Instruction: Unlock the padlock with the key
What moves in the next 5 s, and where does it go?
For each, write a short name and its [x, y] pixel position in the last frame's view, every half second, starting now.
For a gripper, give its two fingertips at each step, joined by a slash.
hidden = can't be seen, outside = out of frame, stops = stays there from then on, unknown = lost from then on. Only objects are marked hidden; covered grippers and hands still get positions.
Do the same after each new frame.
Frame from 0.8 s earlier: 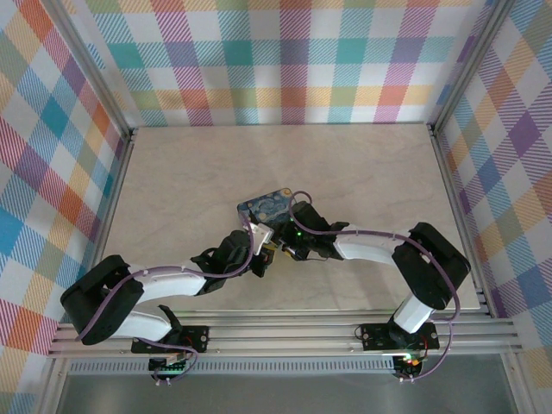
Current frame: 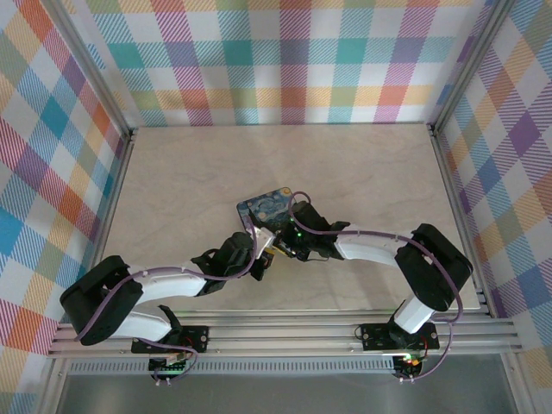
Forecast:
blue Starry Night tin box: [269, 214] [269, 214] [271, 212] [273, 211] [272, 209] [269, 206] [264, 202] stops
small blue padlock with key: hidden hidden [286, 237] [289, 237] [290, 234] [287, 228] [286, 219] [300, 212] [319, 207] [329, 215] [330, 218]
robot's left gripper: [272, 254]/[272, 254] [264, 246]/[274, 253] [256, 241]/[266, 243] [256, 242]/[266, 243] [256, 243]/[266, 243] [252, 244]/[262, 245] [246, 241]/[258, 241] [240, 237]/[254, 237] [240, 222]/[257, 223] [239, 225]/[255, 226] [211, 212]/[239, 210]
robot's right gripper: [275, 245]/[277, 247] [279, 246]/[280, 246] [287, 240]/[287, 240] [290, 240]/[290, 240] [292, 236]/[292, 236] [289, 229]/[290, 229] [287, 218]/[287, 218] [292, 214]/[293, 214] [328, 198]/[329, 198] [327, 204]/[335, 209] [327, 192]/[345, 200]

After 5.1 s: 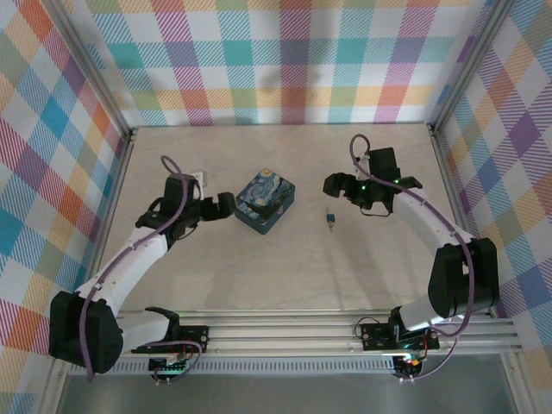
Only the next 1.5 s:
robot's left gripper: [202, 205]/[230, 201] [184, 208]/[210, 201] [173, 212]/[201, 208] [177, 204]/[205, 202]
robot's right gripper: [326, 188]/[347, 197] [327, 195]/[350, 202] [355, 204]/[384, 204] [367, 204]/[396, 205]

